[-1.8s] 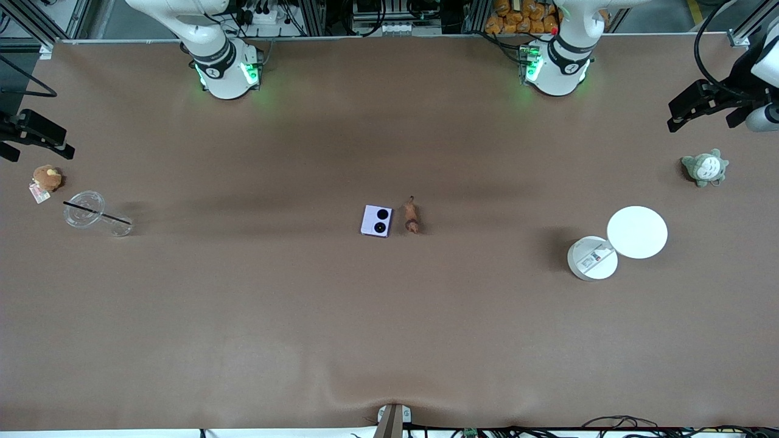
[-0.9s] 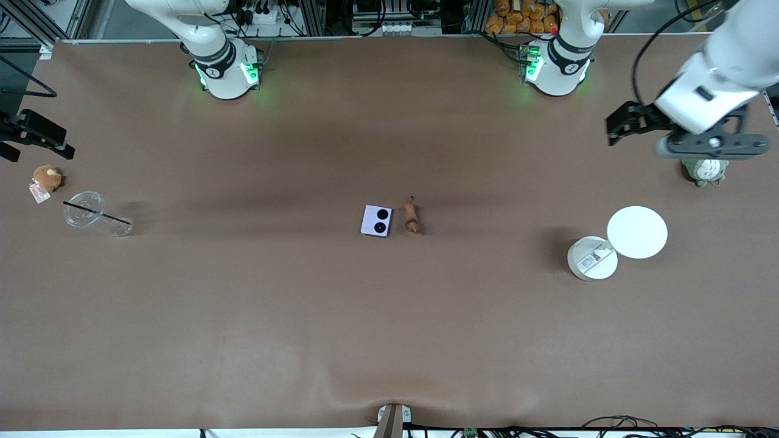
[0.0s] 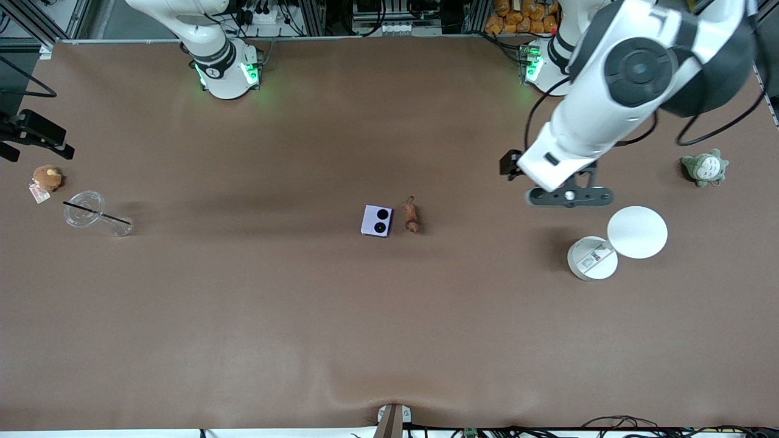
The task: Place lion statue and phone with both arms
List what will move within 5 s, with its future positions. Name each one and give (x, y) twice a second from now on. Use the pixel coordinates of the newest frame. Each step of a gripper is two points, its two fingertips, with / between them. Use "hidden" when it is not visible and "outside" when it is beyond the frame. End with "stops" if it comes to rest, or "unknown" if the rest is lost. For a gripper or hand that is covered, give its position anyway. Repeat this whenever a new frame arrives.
robot's left gripper: (511, 178)/(557, 178) (472, 194)/(514, 193) (440, 209)/(480, 206) (402, 213)/(438, 209) (396, 218)/(429, 213) (397, 219)/(424, 214) (412, 226)/(423, 223) (469, 244)/(481, 243) (517, 245)/(530, 244) (534, 249)/(547, 248) (549, 257)/(562, 256)
robot's right gripper: (20, 157)/(71, 155) (22, 159)/(73, 157) (26, 163)/(76, 161) (41, 171)/(90, 168) (120, 195)/(165, 184) (150, 205)/(193, 192) (149, 207)/(192, 194) (159, 211)/(201, 198) (200, 218)/(241, 206) (297, 225)/(334, 222) (344, 219)/(377, 216)

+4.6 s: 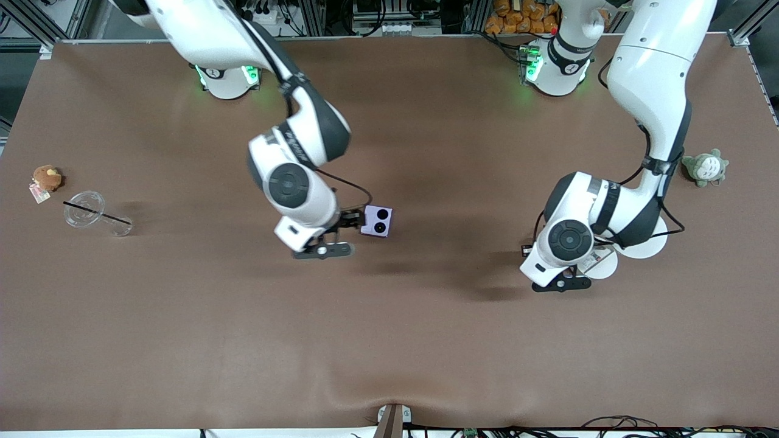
lavender flip phone: (376, 220) (376, 220) (376, 220) (376, 220) (376, 220) (376, 220) hidden (323, 246) (213, 254) (163, 264) (160, 253)
robot's left gripper: (541, 252)/(553, 250) (549, 258)/(562, 257) (546, 257)/(558, 257) (539, 260)/(569, 258) (545, 254)/(582, 251) (548, 252)/(588, 246) (536, 241)/(578, 236) (573, 220)/(622, 212) (640, 194)/(691, 180) (682, 190)/(734, 178) (689, 164)/(744, 154)
robot's right gripper: (319, 228)/(354, 225) (346, 222)/(379, 219) (356, 218)/(387, 221) (357, 220)/(388, 223) (358, 222)/(388, 225) (361, 221)/(390, 225) (363, 223)/(389, 227) (306, 235)/(337, 240) (192, 257)/(224, 261) (146, 266)/(175, 265) (141, 253)/(167, 253)

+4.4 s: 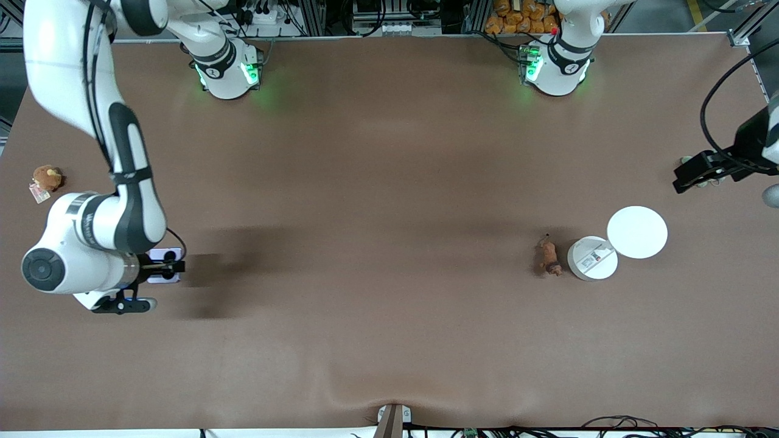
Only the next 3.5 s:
lavender flip phone: (163, 265) (160, 254) (157, 244) (155, 235) stops
robot's left gripper: (679, 190)/(731, 178) (688, 167)/(743, 158) (678, 148)/(731, 141) (675, 140)/(728, 133) (675, 138)/(728, 131) (675, 137)/(728, 130) (668, 136)/(722, 130) (661, 134)/(714, 130)
robot's right gripper: (150, 268)/(179, 267) (140, 256)/(167, 256) (142, 242)/(167, 242) (139, 233)/(168, 234) (111, 238)/(144, 237) (100, 226)/(140, 217) (94, 194)/(137, 184) (64, 168)/(111, 163)

